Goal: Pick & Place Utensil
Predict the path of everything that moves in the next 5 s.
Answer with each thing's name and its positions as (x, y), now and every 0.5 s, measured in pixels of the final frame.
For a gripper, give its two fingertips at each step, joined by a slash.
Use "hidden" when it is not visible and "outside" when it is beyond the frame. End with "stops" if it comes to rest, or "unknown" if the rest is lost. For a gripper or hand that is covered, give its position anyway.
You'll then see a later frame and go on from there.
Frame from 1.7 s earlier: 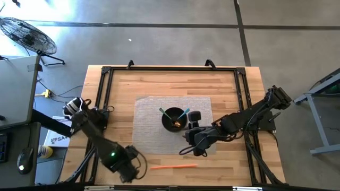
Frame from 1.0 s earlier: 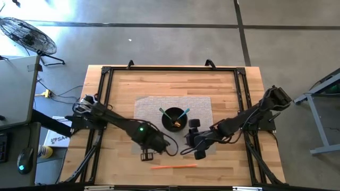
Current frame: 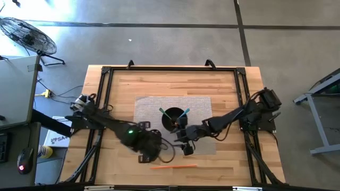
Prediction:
black cup: (155, 137) (155, 137) (155, 137) (158, 135) (158, 135) (157, 135) (178, 109) (206, 95) stops
robot's left gripper: (151, 139)/(151, 145) (139, 139)/(140, 145) (142, 134)/(144, 138) (151, 130)/(153, 135) (144, 129)/(146, 134) (137, 129)/(140, 133) (138, 129)/(140, 133) (141, 128)/(144, 132) (147, 126)/(150, 130) stops
robot's right gripper: (172, 145)/(170, 134) (164, 144)/(162, 130) (158, 145)/(155, 131) (156, 144)/(153, 130) (157, 144)/(154, 130) (156, 143)/(154, 130) (174, 116)/(176, 102) (200, 99)/(207, 89) (202, 98)/(209, 90) (200, 98)/(207, 90) (199, 101)/(207, 91)

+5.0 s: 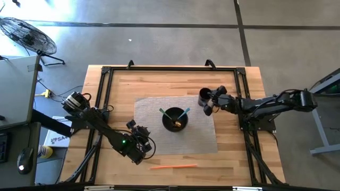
orange straw: (174, 167) (174, 167) (174, 167) (174, 167) (174, 167) (174, 165) (180, 160) (186, 135) (197, 102) (208, 83) (218, 79)
robot's left gripper: (148, 128)/(150, 132) (148, 128)/(150, 132) (148, 128)/(151, 132) (151, 125)/(154, 129) (152, 117)/(155, 121) (152, 106)/(156, 109) (154, 106)/(157, 109) (151, 105)/(155, 109) (148, 107)/(151, 111) (148, 112)/(151, 116) (147, 119)/(150, 123)
robot's right gripper: (199, 101)/(207, 91) (204, 105)/(212, 95) (208, 123)/(214, 110) (195, 155)/(192, 143) (188, 169)/(185, 160) (189, 164)/(188, 162) (193, 162)/(193, 162) (204, 138)/(204, 138) (216, 97)/(216, 97) (224, 77)/(224, 77) (235, 74)/(235, 74)

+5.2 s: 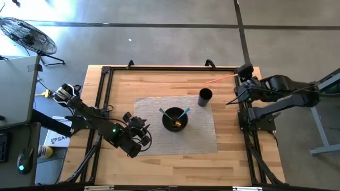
orange straw: (222, 79) (221, 88) (218, 88) (217, 92) stops
robot's left gripper: (147, 120)/(150, 124) (147, 119)/(150, 123) (147, 119)/(150, 123) (148, 120)/(151, 124) (157, 121)/(160, 126) (166, 125)/(168, 130) (161, 114)/(163, 119) (150, 109)/(152, 113) (147, 107)/(149, 112) (147, 108)/(149, 112) (146, 117)/(146, 119)
robot's right gripper: (239, 74)/(239, 74) (240, 81)/(240, 81) (232, 81)/(232, 80) (220, 85)/(220, 81) (204, 103)/(204, 99) (206, 120)/(206, 120) (219, 124)/(219, 124) (219, 124)/(219, 124) (214, 122)/(214, 122) stops

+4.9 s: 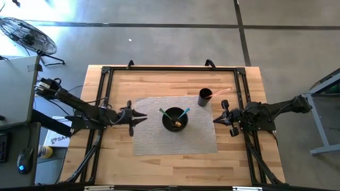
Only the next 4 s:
robot's left gripper: (148, 116)/(148, 118) (136, 120)/(136, 120) (135, 112)/(135, 112) (135, 110)/(135, 110) (135, 110)/(135, 110) (135, 110)/(135, 110) (135, 115)/(135, 115) stops

